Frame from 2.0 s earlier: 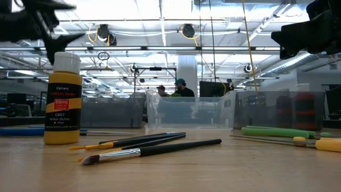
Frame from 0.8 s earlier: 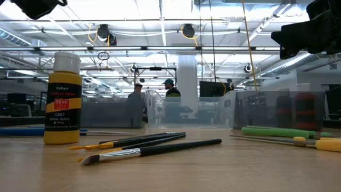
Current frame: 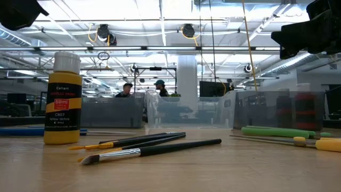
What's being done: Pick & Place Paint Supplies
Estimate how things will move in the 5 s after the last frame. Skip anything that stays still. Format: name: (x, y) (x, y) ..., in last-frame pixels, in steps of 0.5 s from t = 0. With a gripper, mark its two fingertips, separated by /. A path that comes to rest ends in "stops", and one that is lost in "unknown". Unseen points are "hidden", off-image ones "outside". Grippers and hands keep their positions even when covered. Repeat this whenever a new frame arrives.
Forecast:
blue paint bottle: hidden hidden hidden hidden (88, 49) (141, 47) (179, 40) (202, 36) (205, 31) (208, 21) (210, 12)
robot's left gripper: outside outside outside outside/(5, 42) (80, 40)/(89, 36) (141, 38)/(146, 32) (176, 30)/(181, 24) (192, 22)/(196, 15) (191, 22)/(195, 14) (194, 14)/(199, 2) outside
robot's right gripper: (279, 32)/(271, 37) (279, 32)/(271, 37) (279, 32)/(271, 37) (279, 32)/(271, 37) (279, 32)/(271, 37) (279, 30)/(271, 36) (277, 8)/(270, 15) (255, 23)/(248, 35) (207, 29)/(201, 41) (200, 32)/(197, 37) (199, 26)/(198, 30)

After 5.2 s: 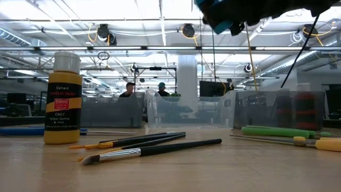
blue paint bottle: (210, 7) (223, 3) (231, 1) (230, 1) (222, 1) (213, 1) (213, 1) (210, 2) (202, 5) (194, 8) (194, 5)
robot's right gripper: (202, 16)/(201, 20) outside outside outside outside outside outside outside/(205, 5) outside/(207, 7) (203, 13)/(201, 20) (198, 16)/(198, 21)

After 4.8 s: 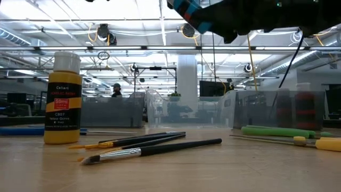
blue paint bottle: (189, 10) (214, 2) hidden hidden hidden hidden hidden hidden (205, 6) (202, 20) (198, 34)
robot's left gripper: outside outside outside outside outside outside outside outside outside (213, 15)/(217, 7) (214, 44)/(219, 38)
robot's right gripper: (193, 15)/(192, 21) (216, 4)/(215, 10) outside outside outside outside outside outside outside/(204, 4) outside/(221, 6) outside/(203, 11)

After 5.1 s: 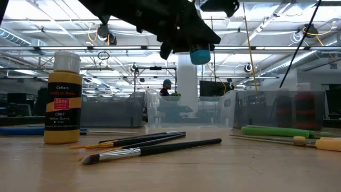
blue paint bottle: (198, 37) (196, 42) (194, 45) (213, 61) (231, 77) (243, 90) (245, 98) (247, 106) stops
robot's left gripper: (214, 46)/(218, 39) (212, 49)/(216, 43) (210, 52)/(215, 46) (198, 31)/(205, 19) (197, 26)/(203, 13) (197, 26)/(203, 14) (198, 25)/(203, 15) (197, 26)/(202, 15) (158, 42)/(162, 31) (77, 56)/(74, 48) (12, 117)/(3, 111)
robot's right gripper: outside/(199, 13) (188, 20)/(184, 36) (187, 26)/(185, 32) (213, 21)/(209, 28) (236, 51)/(236, 53) (237, 81)/(238, 82) (243, 95)/(244, 96) (240, 93)/(244, 96) (241, 64)/(242, 69) (247, 31)/(243, 42) (258, 2)/(247, 18)

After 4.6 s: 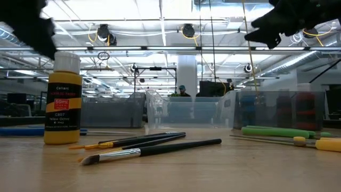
yellow ochre paint bottle: (64, 99) (64, 99) (64, 99) (64, 99) (72, 98) (113, 64) (182, 22) (206, 45) (209, 51) (214, 42) (219, 30)
robot's left gripper: (62, 64)/(58, 57) (22, 117)/(13, 111) (66, 116)/(39, 109) (77, 141)/(59, 147) (87, 135)/(76, 139) (130, 87)/(128, 85) (197, 47)/(200, 41) (217, 74)/(222, 70) (218, 77)/(223, 73) (217, 77)/(221, 73) (203, 38)/(208, 24)
robot's right gripper: (249, 24)/(243, 36) (259, 2)/(247, 18) (256, 6)/(246, 22) (256, 7)/(245, 22) (256, 7)/(245, 22) (255, 7)/(244, 22) outside/(229, 15) (203, 15)/(197, 28) (199, 25)/(194, 37) (200, 27)/(197, 33) (227, 17)/(224, 23)

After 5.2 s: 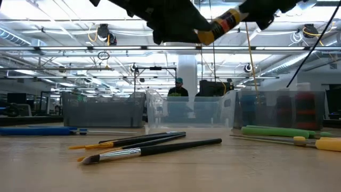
yellow ochre paint bottle: (222, 26) (238, 49) (255, 60) (264, 88) (267, 102) (267, 106) stops
robot's left gripper: (200, 42)/(207, 29) (196, 47)/(204, 35) (196, 49)/(205, 36) (196, 48)/(204, 37) (196, 49)/(204, 37) (196, 49)/(204, 37) (196, 49)/(204, 37) (196, 49)/(204, 37) (194, 51)/(204, 38) (172, 24)/(174, 9) (163, 31)/(163, 12)
robot's right gripper: (235, 22)/(233, 27) (247, 36)/(247, 39) (257, 46)/(256, 49) (263, 74)/(262, 75) (264, 87)/(262, 88) (264, 92)/(262, 93) (262, 82)/(260, 84) (262, 37)/(258, 46) (268, 33)/(257, 39) (286, 81)/(286, 81) (279, 128)/(279, 128)

